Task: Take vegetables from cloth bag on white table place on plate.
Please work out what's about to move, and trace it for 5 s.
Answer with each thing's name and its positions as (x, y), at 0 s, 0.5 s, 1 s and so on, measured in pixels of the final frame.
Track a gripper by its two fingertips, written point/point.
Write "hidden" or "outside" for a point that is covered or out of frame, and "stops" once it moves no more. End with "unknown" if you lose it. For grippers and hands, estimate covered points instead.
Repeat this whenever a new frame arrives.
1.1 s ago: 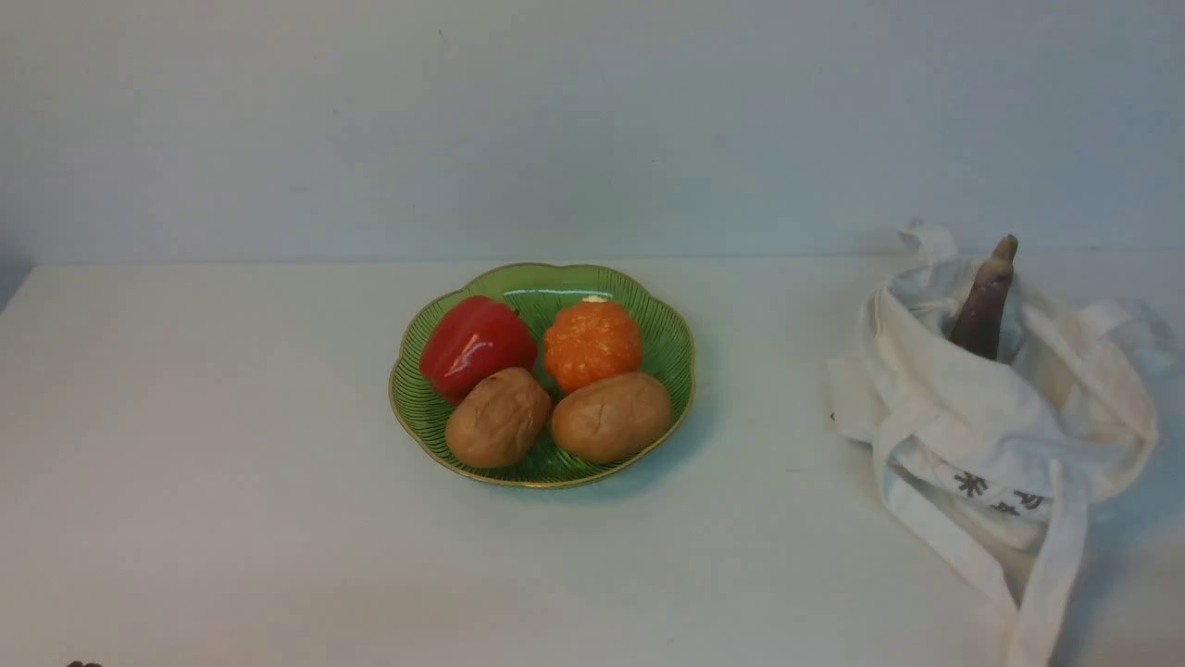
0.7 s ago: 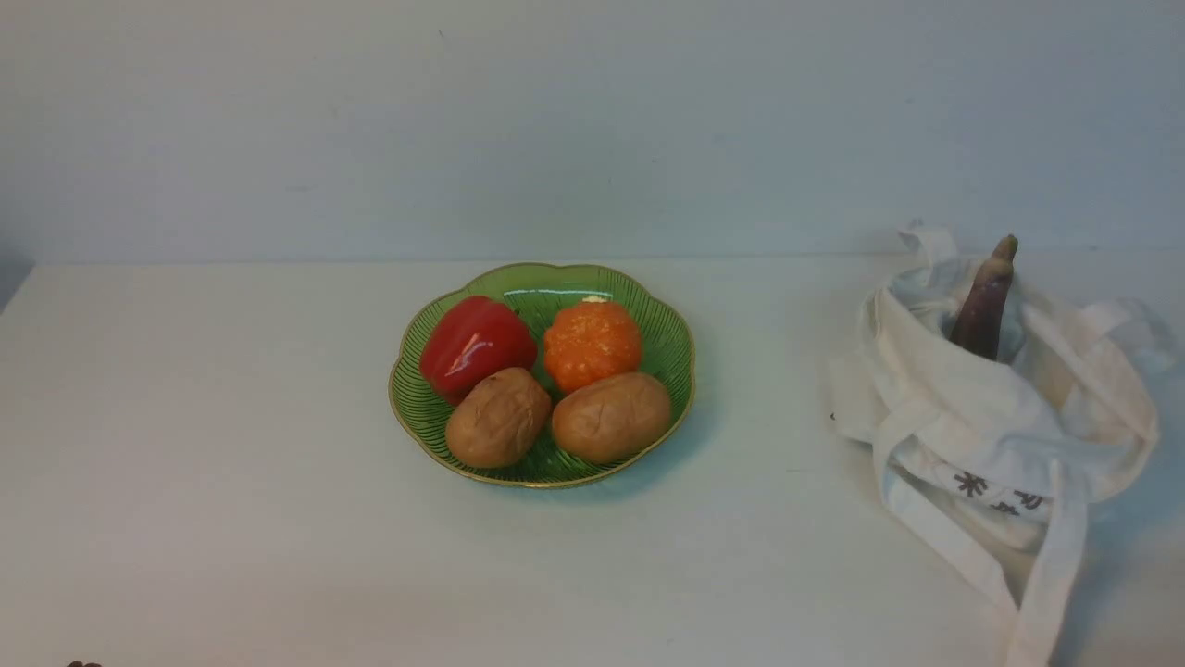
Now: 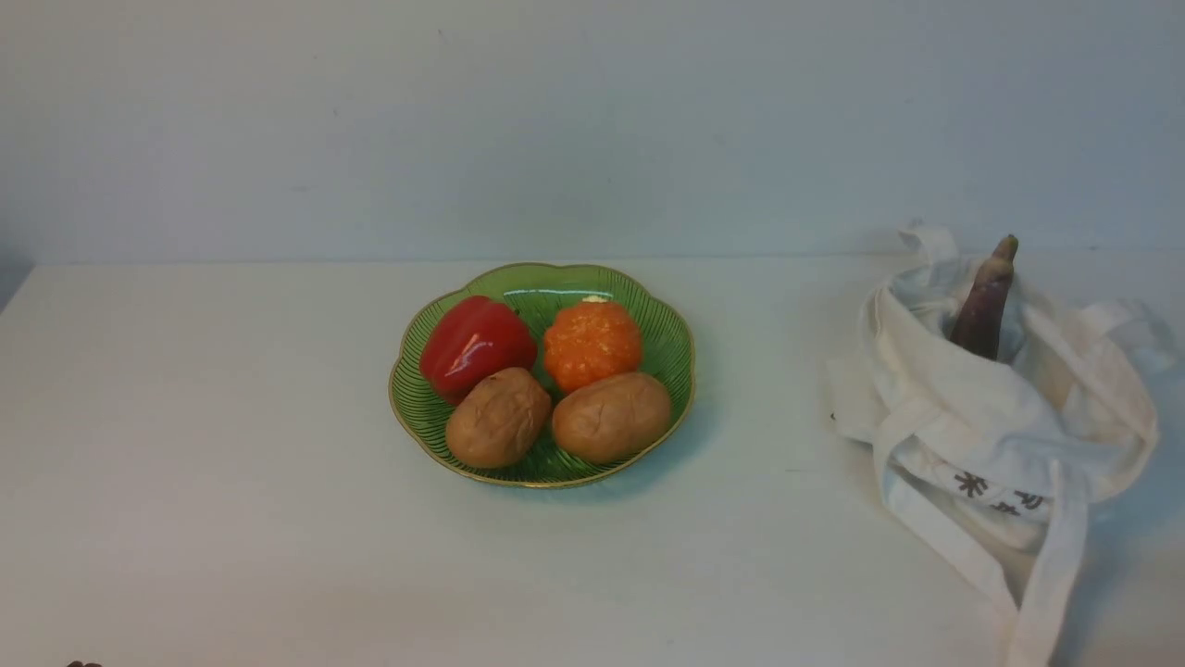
dark purple eggplant: (974, 337) (974, 337) (974, 337) (974, 337) (974, 337) (975, 337) (987, 332) (1032, 182) (922, 124) (658, 257) (547, 337)
robot's right gripper: outside outside outside outside (1079, 264)/(1080, 264) (984, 288)/(1047, 296) (974, 300)/(1008, 307) (1048, 125)/(1090, 132) outside (531, 229)/(562, 228) (507, 270)/(541, 267)

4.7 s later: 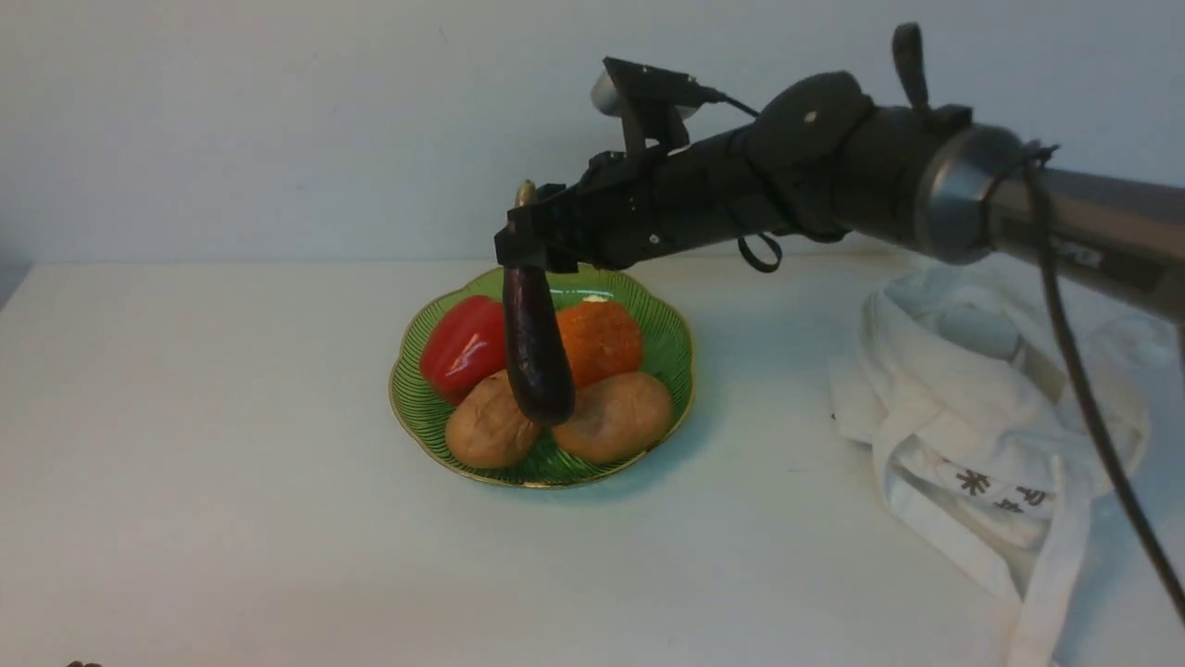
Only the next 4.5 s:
dark purple eggplant: (535, 319) (558, 353) (546, 361) stops
robot's right gripper: (502, 248)/(532, 248) (506, 252)/(558, 251) (669, 63)/(685, 65) outside outside outside outside outside outside outside

